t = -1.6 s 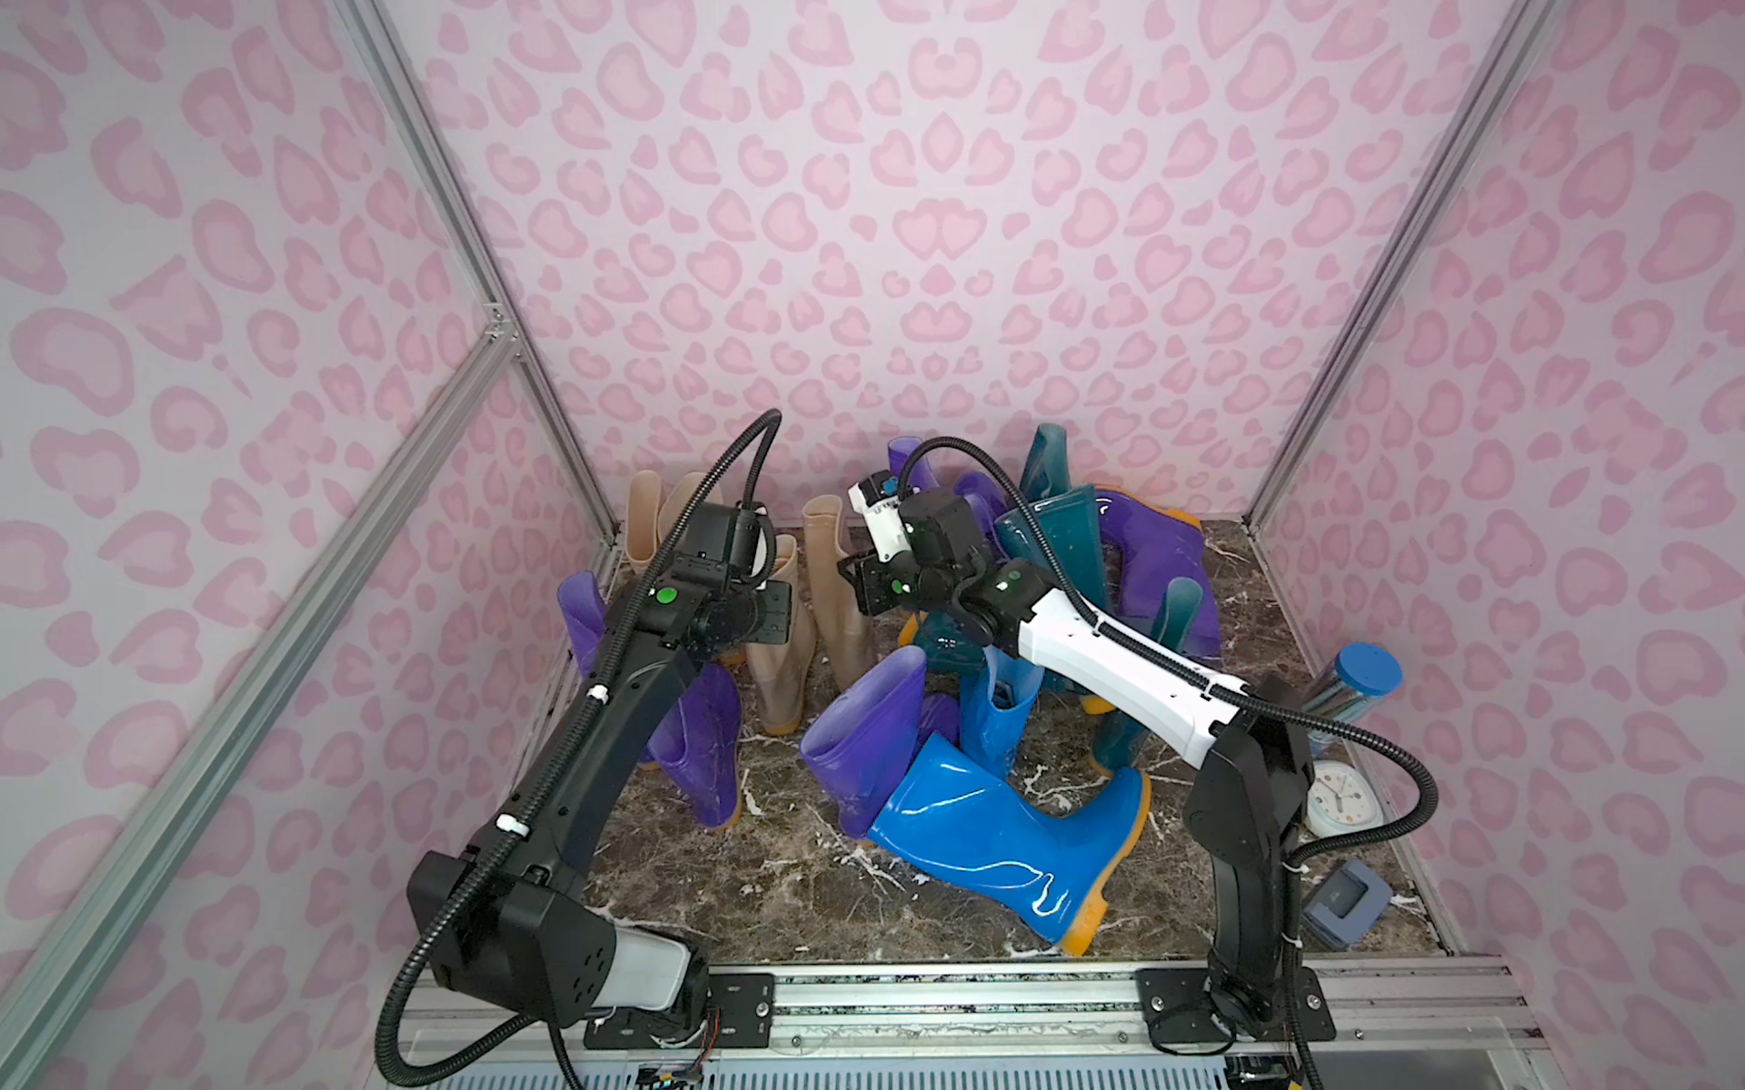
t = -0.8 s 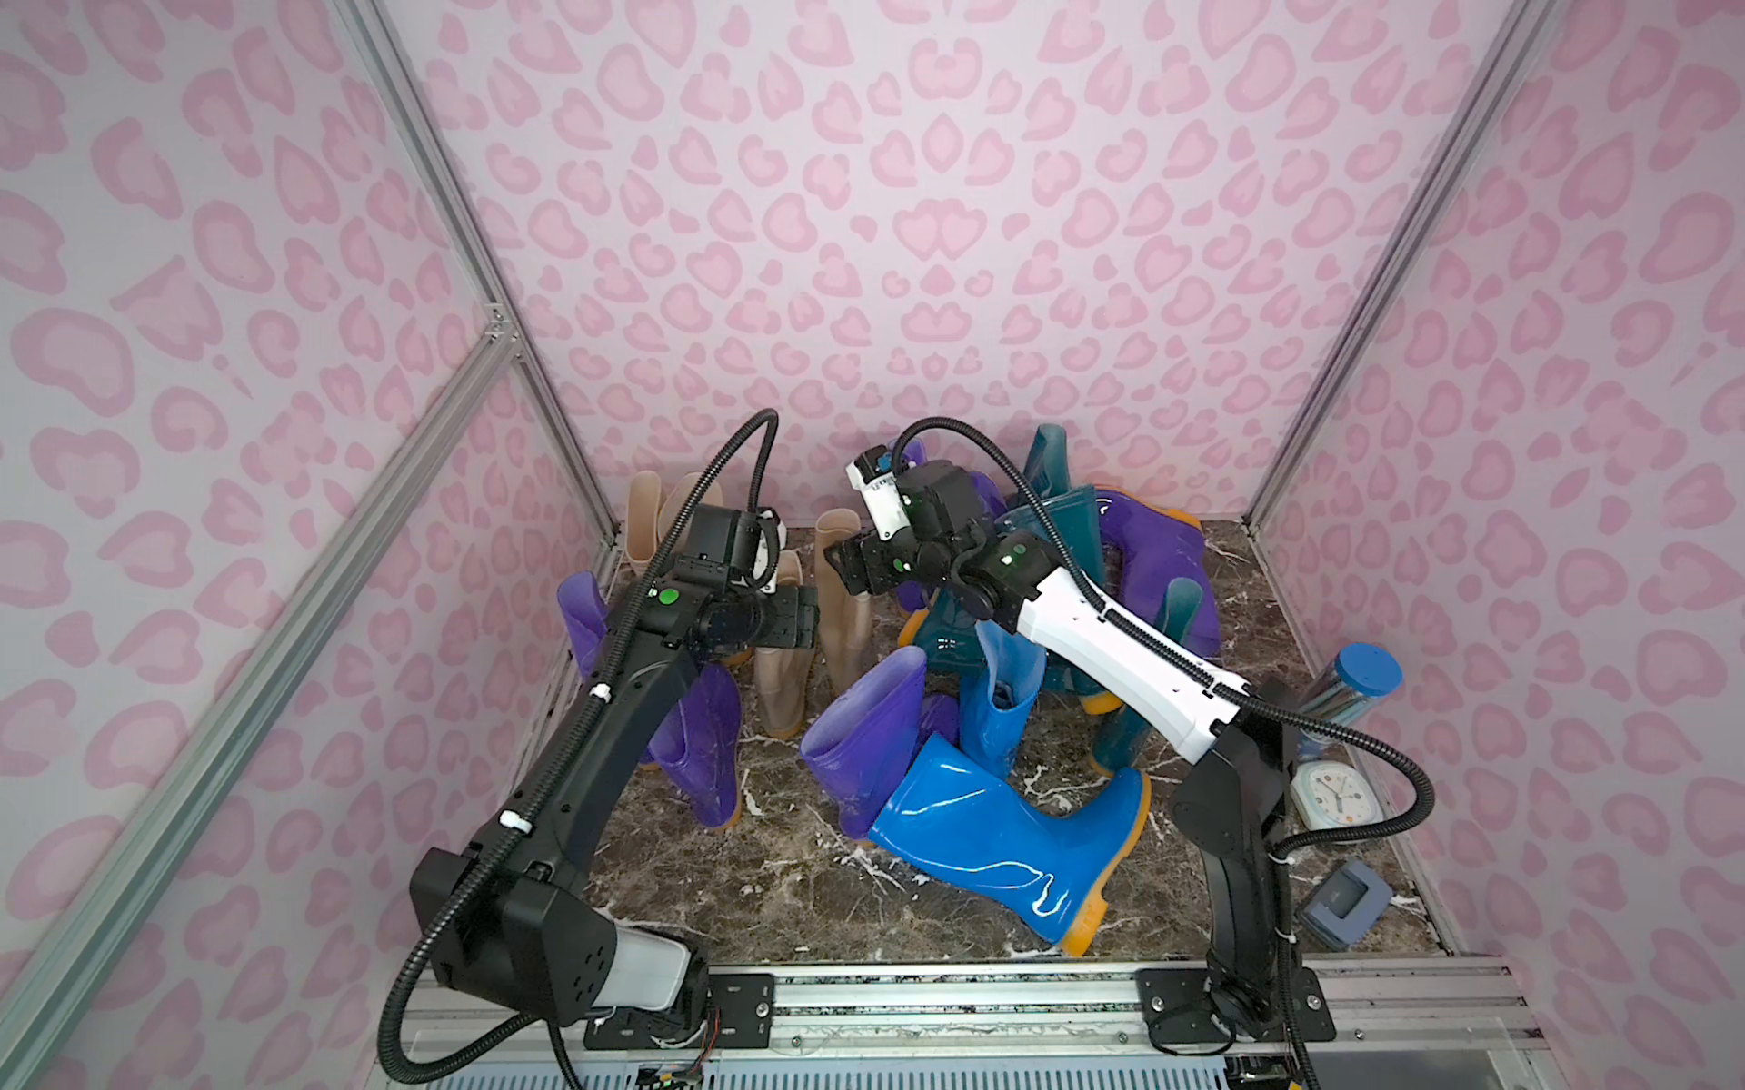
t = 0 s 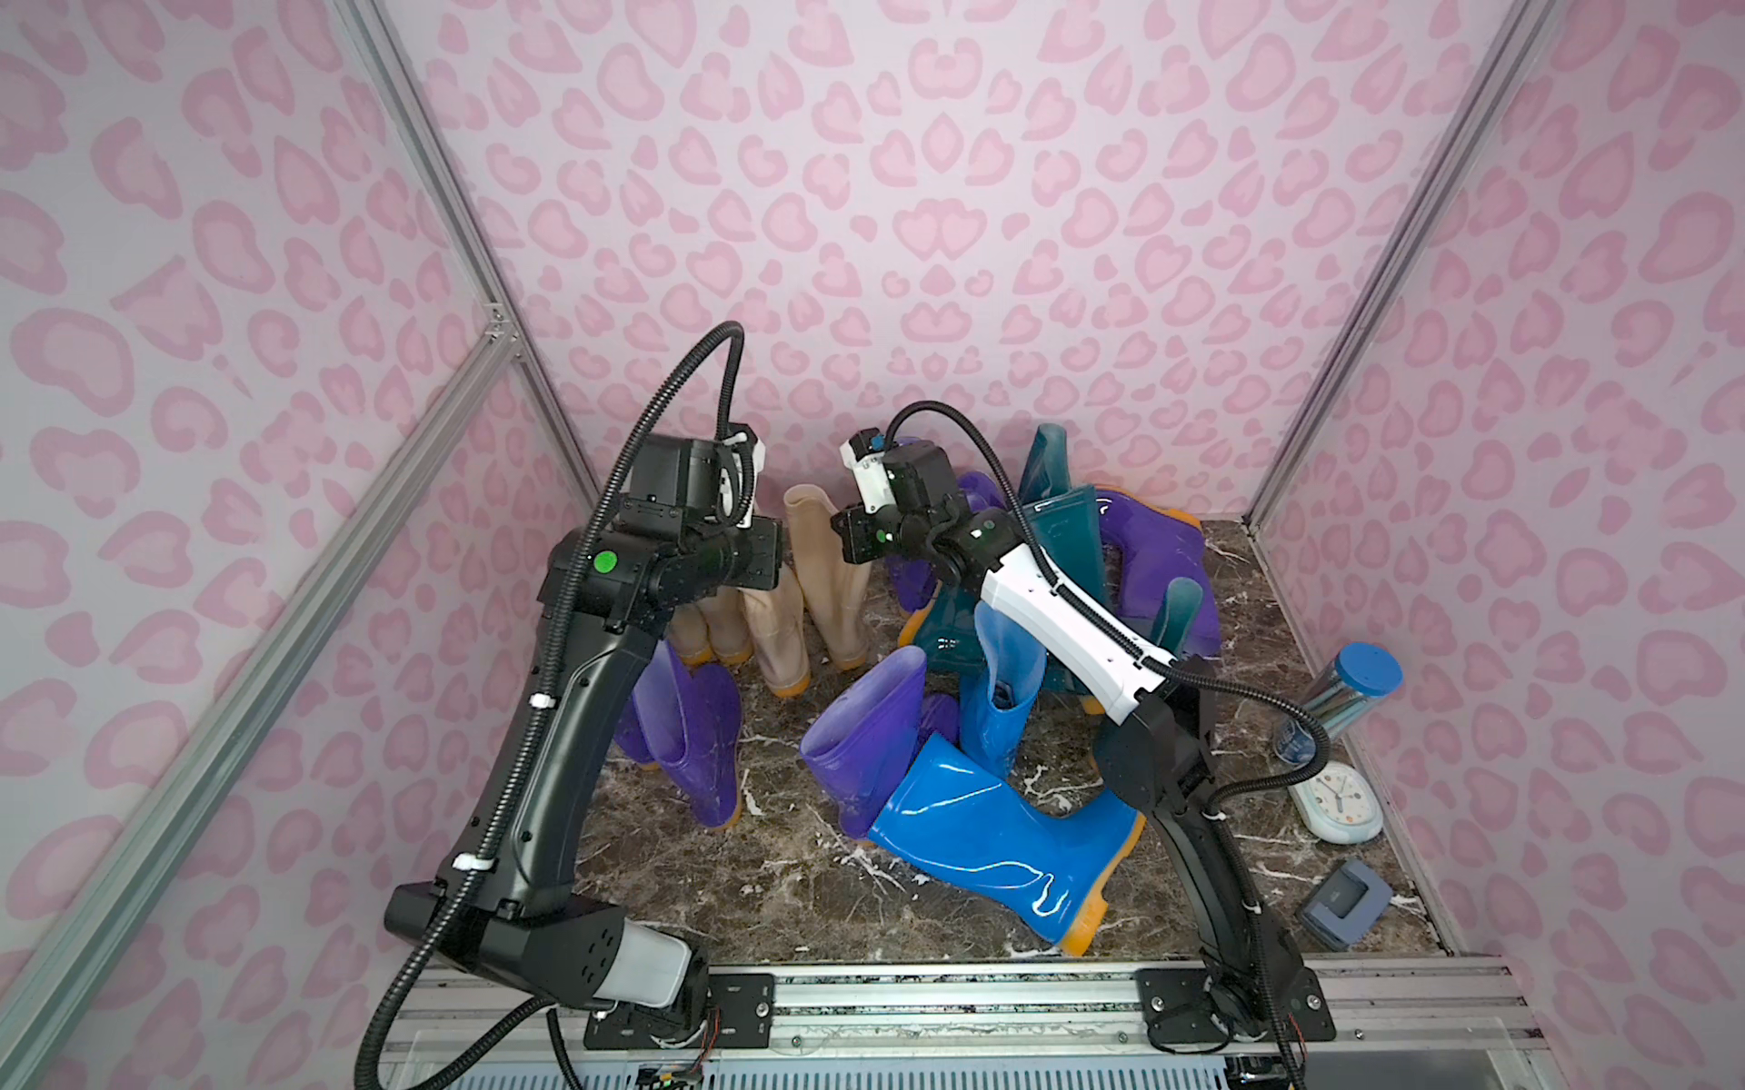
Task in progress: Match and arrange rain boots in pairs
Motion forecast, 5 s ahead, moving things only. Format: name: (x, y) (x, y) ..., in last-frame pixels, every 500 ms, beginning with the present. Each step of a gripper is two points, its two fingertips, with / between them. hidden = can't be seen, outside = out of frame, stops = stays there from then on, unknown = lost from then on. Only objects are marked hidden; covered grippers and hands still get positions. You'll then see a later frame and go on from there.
beige rain boot: (777, 613) (768, 599) (761, 586) (784, 577) (815, 565) (795, 570) (774, 573) stops
beige rain boot: (829, 580) (808, 575) (791, 570) (819, 557) (859, 542) (852, 561) (825, 562) (823, 566) (833, 573) stops
robot's left gripper: (768, 539)/(773, 540) (768, 478)/(774, 479) (755, 477)/(761, 479) (790, 468)/(795, 469) (789, 478)/(793, 480) (779, 498)/(783, 499) (769, 513)/(773, 514) (766, 523)/(769, 524) (740, 482)/(790, 493) (798, 499)/(856, 514) (705, 596)/(787, 619)
robot's right gripper: (833, 520)/(835, 520) (808, 505)/(810, 505) (778, 523)/(780, 523) (837, 488)/(839, 489) (867, 487)/(869, 488) (845, 497)/(847, 497) (819, 502)/(821, 503) (806, 506)/(808, 507) (817, 476)/(840, 488) (902, 458)/(938, 460) (964, 580)/(1019, 565)

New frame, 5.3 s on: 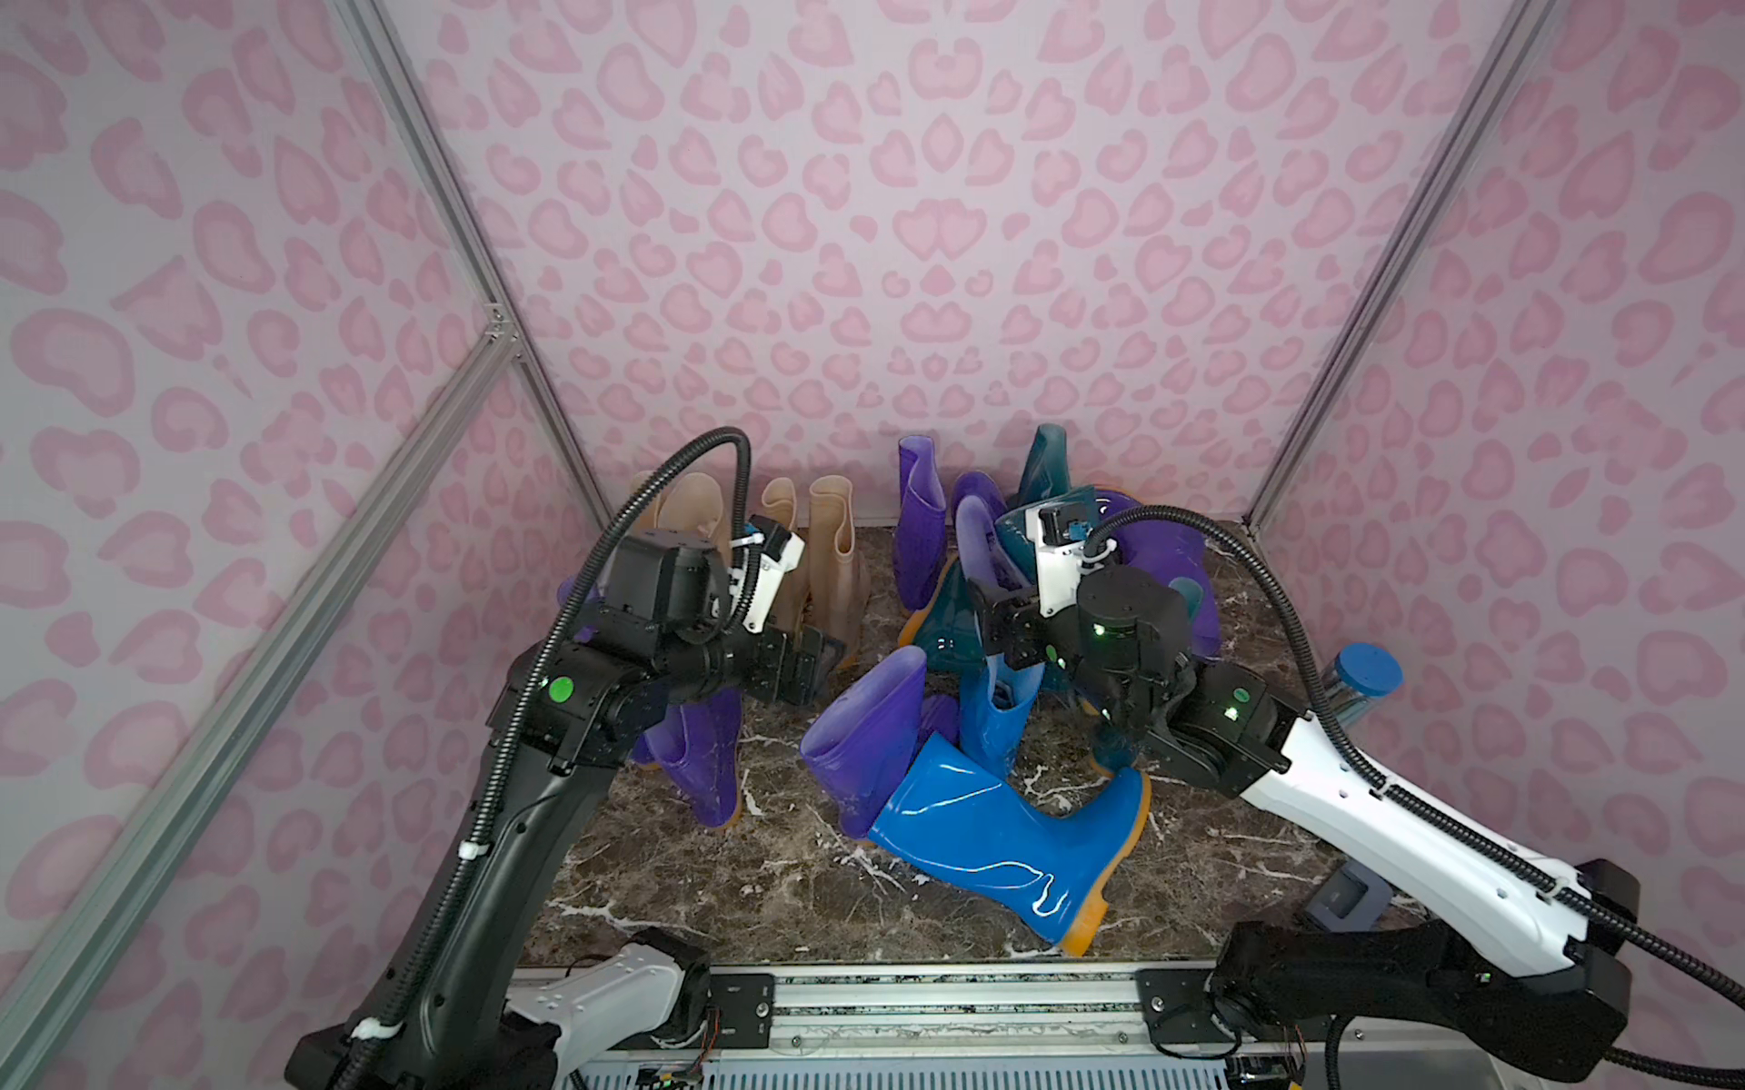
purple rain boot: (875, 741) (875, 741) (864, 738) (769, 740) stops
robot's left gripper: (781, 623)/(845, 650) (845, 656)/(900, 699) (849, 682)/(853, 685) (768, 684)/(772, 686) (756, 630)/(819, 649) (961, 635)/(1015, 666) (971, 642)/(1030, 676) (1014, 681)/(1026, 688) (973, 670)/(975, 671) stops
robot's right gripper: (973, 581)/(1038, 564) (1026, 609)/(1089, 601) (1045, 588)/(1107, 589) (1209, 523)/(1264, 548) (1215, 525)/(1264, 550) (1116, 549)/(1169, 561) (1037, 706)/(1091, 691) (1019, 778)/(1072, 752) (919, 882)/(966, 828) (906, 892)/(937, 840) (937, 835)/(939, 833)

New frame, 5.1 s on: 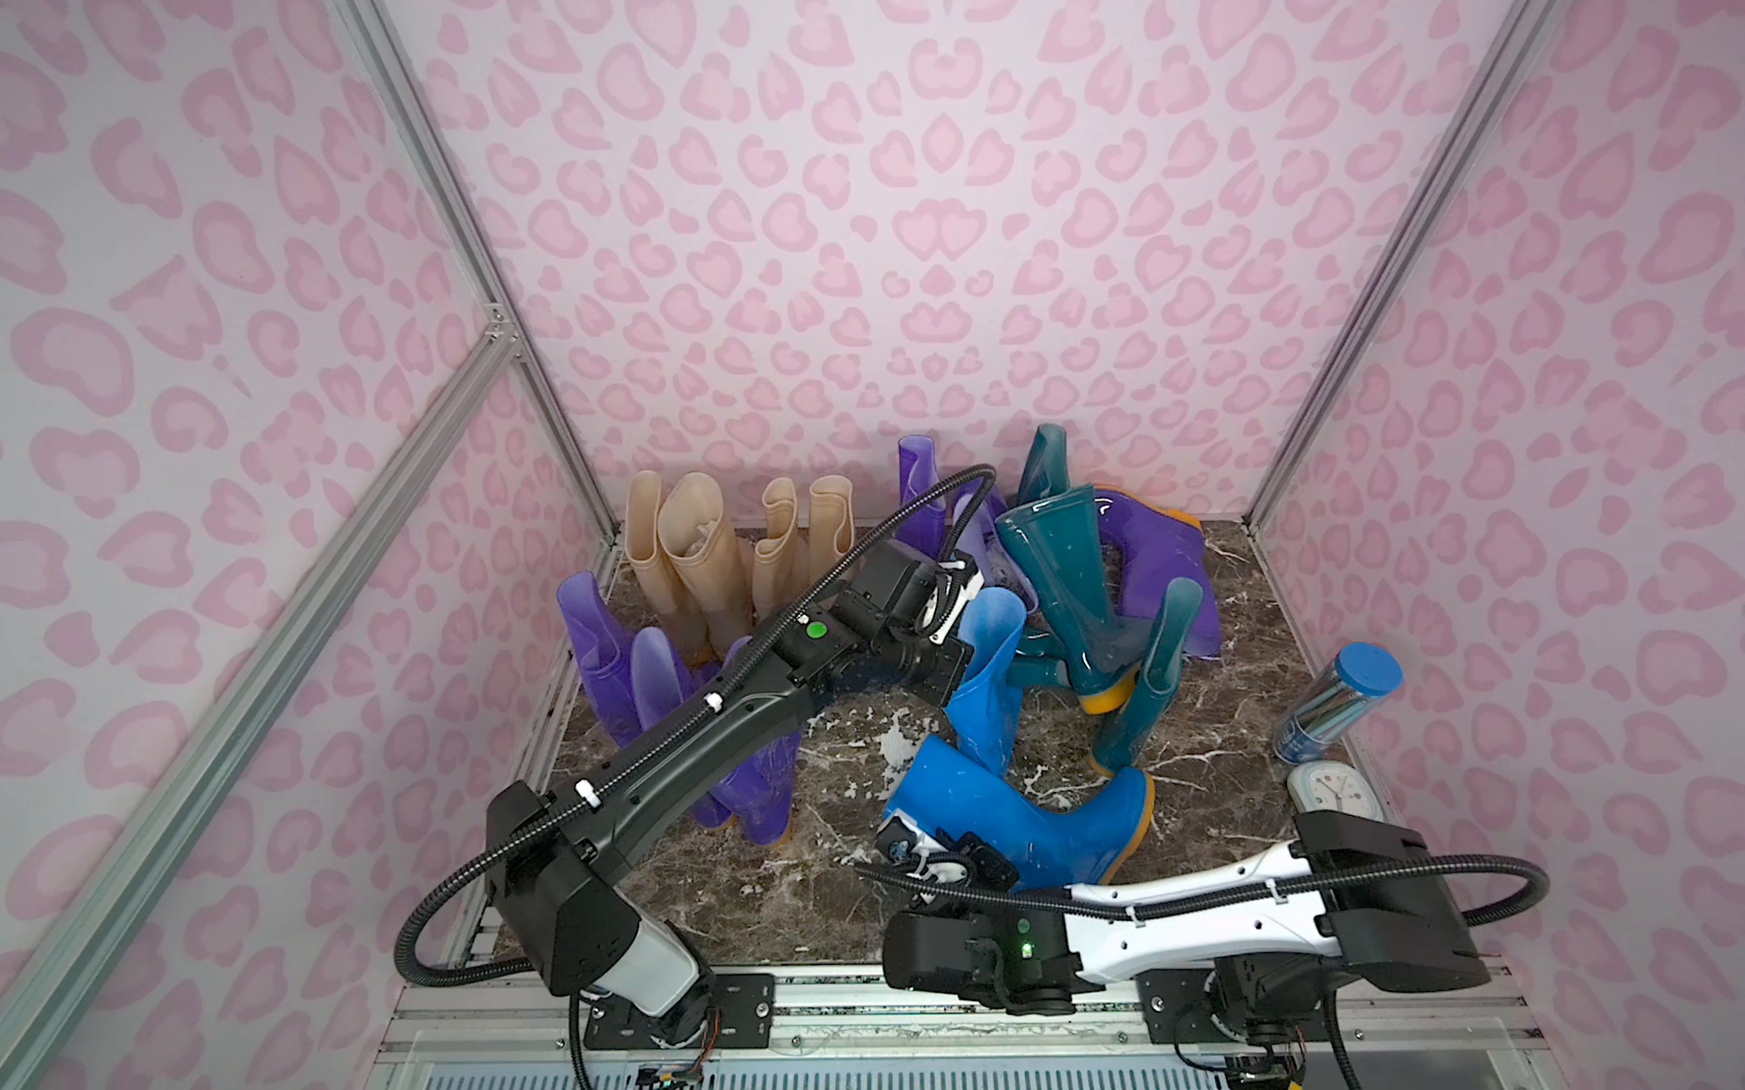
blue rain boot: (987, 687) (972, 689) (938, 701) (908, 706) (878, 713) (839, 745) (822, 764) (831, 778) (832, 796) stops
blue rain boot: (1022, 839) (1063, 824) (1054, 813) (1048, 803) (1032, 792) (985, 774) (923, 748) (929, 810) (953, 823) (970, 865) (973, 865)
purple rain boot: (992, 567) (987, 577) (974, 616) (960, 649) (951, 654) stops
teal rain boot: (1069, 594) (1064, 597) (1044, 606) (1027, 614) stops
robot's left gripper: (959, 661)/(961, 662) (936, 646)/(938, 647) (895, 671)/(897, 672) (855, 668)/(857, 669) (830, 654)/(832, 656) (803, 719)/(806, 720) (800, 741)/(802, 741) (813, 751)/(815, 752) (800, 721)/(846, 734) (837, 680)/(878, 693) (830, 666)/(873, 683)
robot's right gripper: (940, 832)/(942, 830) (1012, 799)/(1014, 798) (1047, 762)/(1049, 761) (1063, 766)/(1064, 765) (1082, 752)/(1085, 752) (995, 730)/(996, 729) (934, 704)/(936, 703) (937, 799)/(941, 796) (972, 795)/(1013, 769) (1010, 724)/(1062, 702) (929, 806)/(979, 760)

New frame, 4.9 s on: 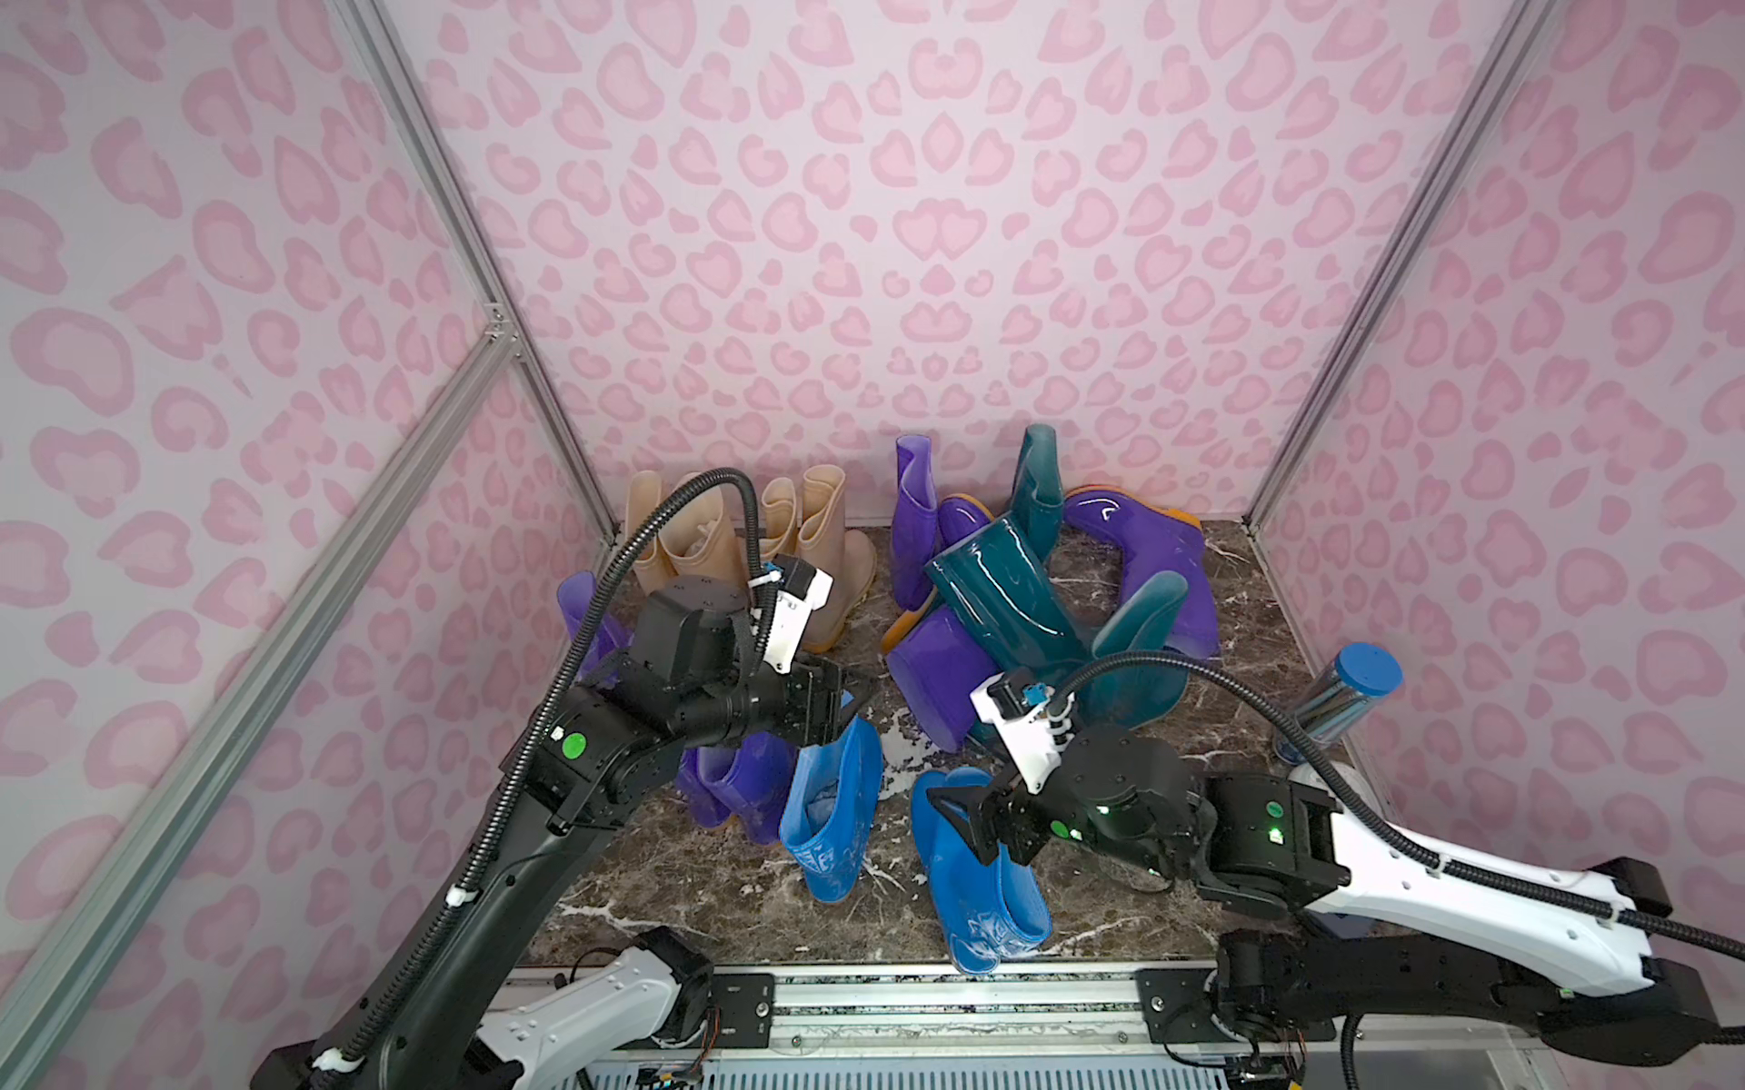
blue rain boot: (979, 869) (949, 848) (919, 826) stops
purple rain boot: (1153, 561) (1153, 561) (1153, 561) (1153, 561) (1153, 561) (1153, 561) (1151, 561) (1153, 551) (1167, 508) (1172, 532) (1209, 533)
robot's left gripper: (833, 668)/(876, 684) (822, 664)/(866, 682) (825, 653)/(872, 673) (857, 592)/(910, 610) (855, 574)/(908, 591) (827, 561)/(883, 574) stops
robot's right gripper: (931, 792)/(985, 743) (929, 740)/(932, 737) (911, 693)/(953, 667) (1191, 430)/(1232, 441) (1224, 513)/(1274, 531) (1204, 572)/(1256, 593) (1182, 608)/(1227, 634) (1181, 605)/(1183, 607) (1205, 513)/(1206, 515) (1169, 541)/(1186, 568) (1225, 501)/(1247, 535)

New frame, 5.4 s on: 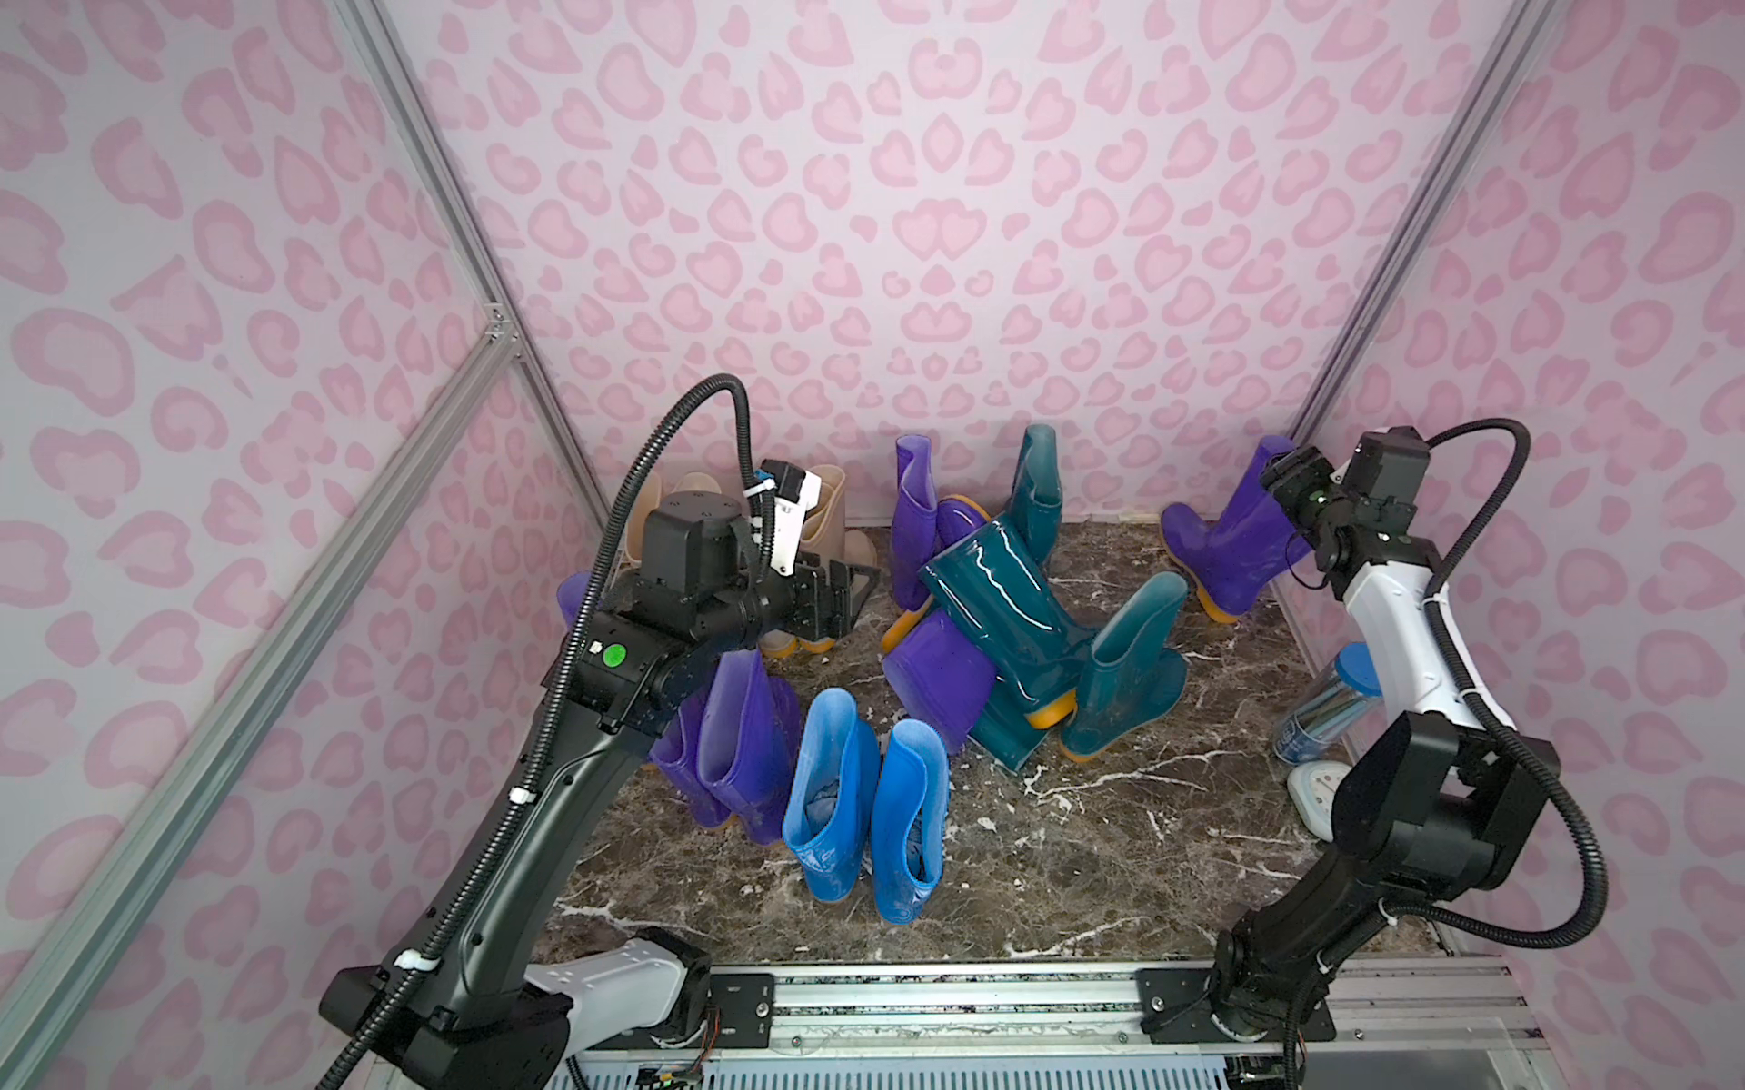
purple rain boot: (946, 662) (946, 662) (946, 662) (946, 662) (946, 667) (955, 665) (948, 632) (908, 579) (1063, 481) (1143, 447) (1132, 506)
teal rain boot: (1012, 621) (1012, 621) (1012, 621) (1012, 621) (1012, 621) (1019, 624) (1043, 650) (1054, 671) stops
robot's left gripper: (822, 560)/(878, 575) (842, 566)/(896, 579) (765, 567)/(828, 567) (732, 564)/(797, 556) (734, 560)/(799, 553) (739, 547)/(803, 541) (745, 539)/(808, 534) (744, 537)/(806, 532) (740, 542)/(802, 539) (749, 554)/(810, 550) (759, 552)/(818, 547)
robot's right gripper: (1268, 459)/(1300, 498) (1086, 494)/(1145, 506) (931, 610)/(985, 585) (883, 647)/(942, 614) (880, 671)/(938, 645) (931, 639)/(935, 637) (955, 590)/(960, 589) (927, 535)/(931, 532) (1067, 390)/(1071, 388) (1165, 392)/(1169, 391) (1131, 463)/(1135, 462)

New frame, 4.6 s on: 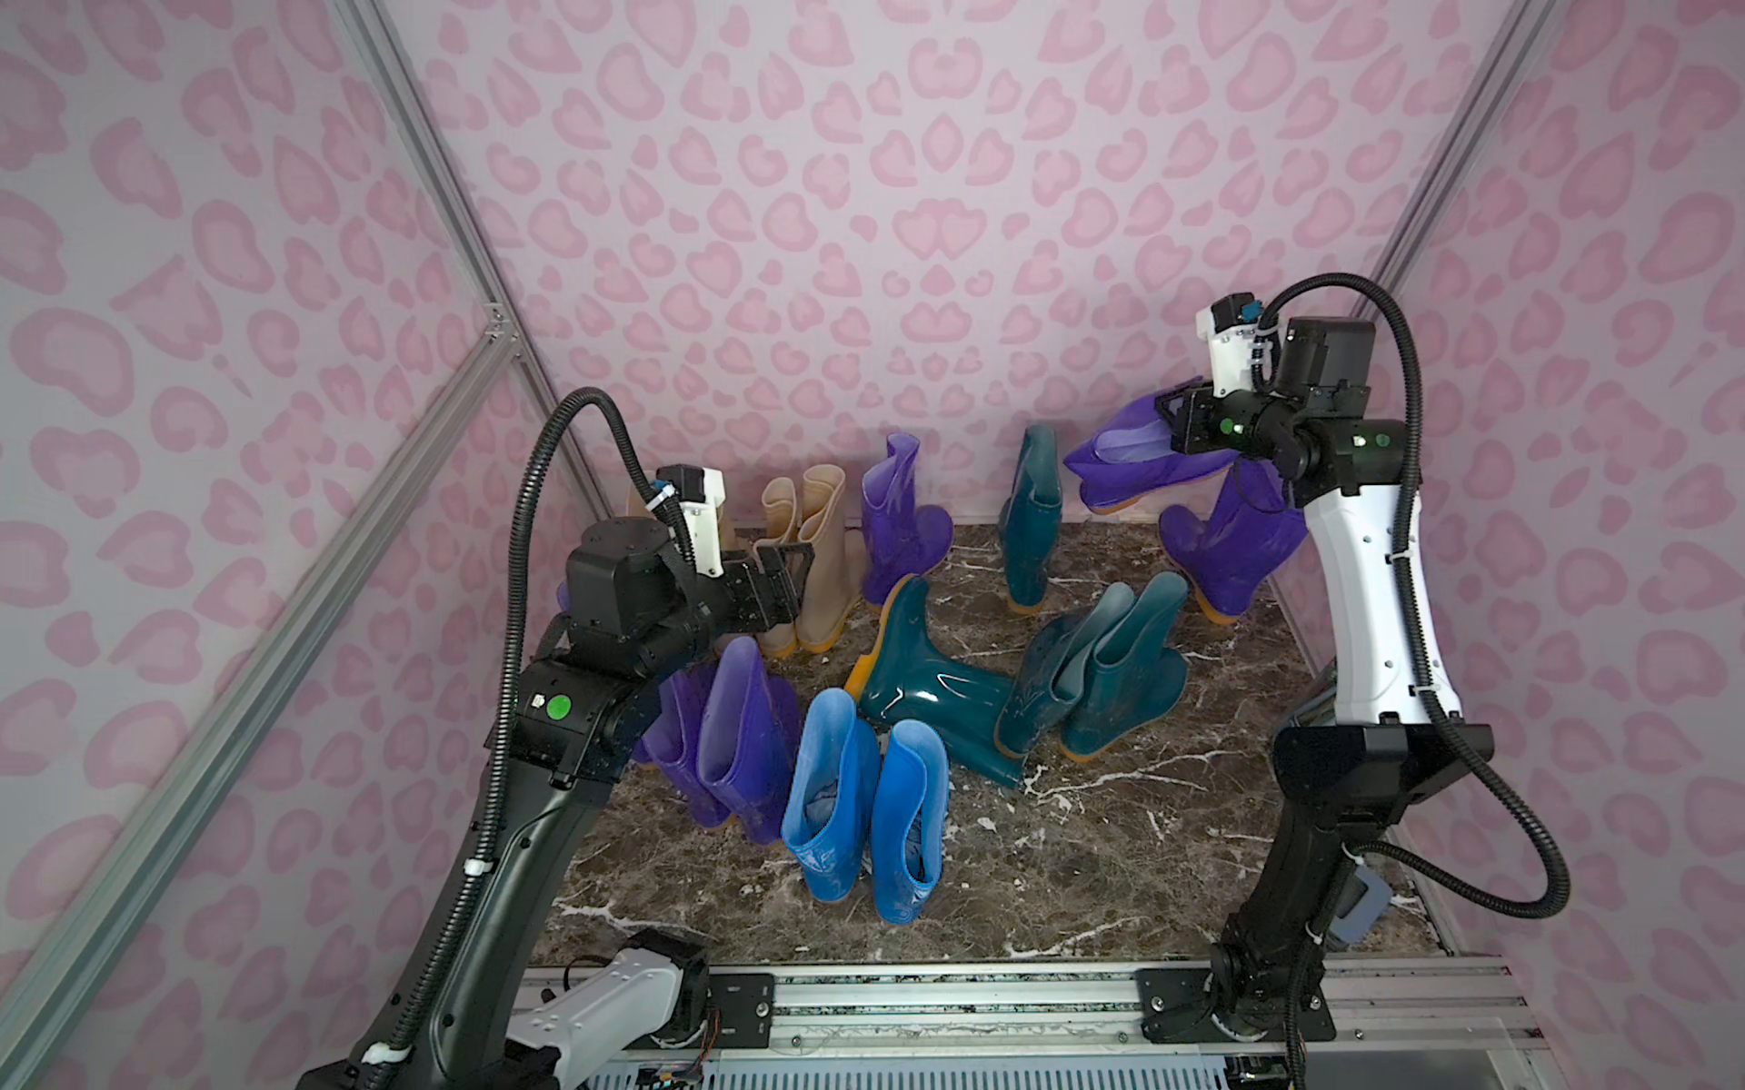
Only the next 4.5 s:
purple rain boot: (1145, 450) (1129, 520) (1115, 540) (1112, 523) (1114, 517) (1117, 517) (1139, 515) (1168, 517) (1174, 542) (1181, 567)
robot's left gripper: (750, 554)/(810, 550) (763, 553)/(822, 547) (777, 545)/(834, 538) (775, 542)/(832, 535) (797, 567)/(850, 560) (813, 570)/(863, 563) stops
robot's right gripper: (1156, 402)/(1160, 402) (1127, 480)/(1130, 479) (1106, 506)/(1130, 500) (1095, 440)/(1151, 435) (1092, 484)/(1152, 492) (1081, 464)/(1134, 475) (1183, 481)/(1186, 481) (1226, 482)/(1230, 482) (1241, 516)/(1244, 516) (1220, 480)/(1254, 483)

